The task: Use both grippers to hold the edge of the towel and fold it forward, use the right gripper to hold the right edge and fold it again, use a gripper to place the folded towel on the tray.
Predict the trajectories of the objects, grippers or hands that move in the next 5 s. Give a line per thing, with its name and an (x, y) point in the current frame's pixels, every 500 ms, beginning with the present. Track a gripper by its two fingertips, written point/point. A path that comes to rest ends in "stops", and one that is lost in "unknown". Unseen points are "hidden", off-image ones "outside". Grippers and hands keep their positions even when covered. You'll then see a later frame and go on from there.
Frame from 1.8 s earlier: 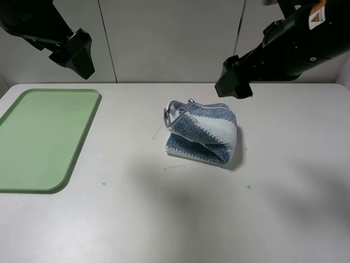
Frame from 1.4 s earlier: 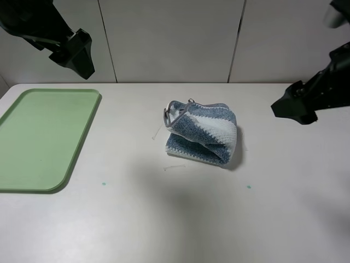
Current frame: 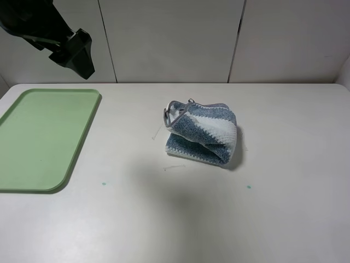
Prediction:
left gripper: (90, 75)/(87, 78) (90, 75)/(87, 78) (90, 75)/(87, 78) (90, 75)/(87, 78) (90, 75)/(87, 78) (92, 75)/(88, 78) (127, 81)/(106, 83) (162, 86)/(125, 87) (184, 102)/(144, 108) (192, 119)/(154, 126) (194, 131)/(158, 138)

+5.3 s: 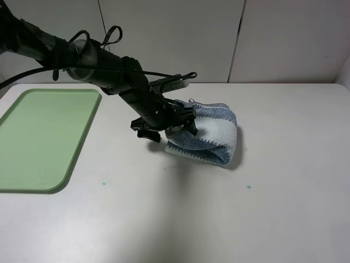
blue and white striped towel: (202, 133) (202, 133) (201, 132) (200, 131) (187, 126) (158, 118) (119, 117) (85, 118) (60, 124) (43, 123) (32, 127)
left gripper: (195, 134)/(160, 141) (195, 134)/(169, 140) (191, 133)/(173, 138) (187, 132)/(177, 135) (174, 125)/(169, 127) (147, 113)/(142, 115) (109, 111)/(104, 113) (74, 115)/(69, 117) (46, 123)/(41, 125) (28, 123)/(23, 125) (19, 130)/(14, 132)

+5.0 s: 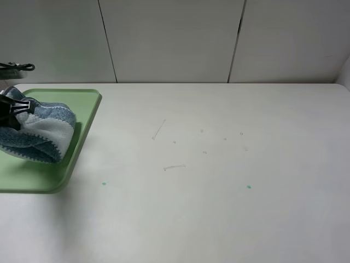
blue and white striped towel: (32, 127) (31, 129) (31, 130) (31, 130) (30, 131) (30, 134) (29, 137) (30, 142) stops
left gripper: (19, 129)/(14, 131) (20, 132)/(15, 134) (19, 134)/(14, 136) (19, 134)/(14, 136) (19, 135)/(14, 137) (22, 137)/(10, 140) (27, 138)/(2, 143) (33, 139)/(0, 145) (29, 139)/(0, 145) (20, 137)/(0, 143) (7, 132)/(0, 138)

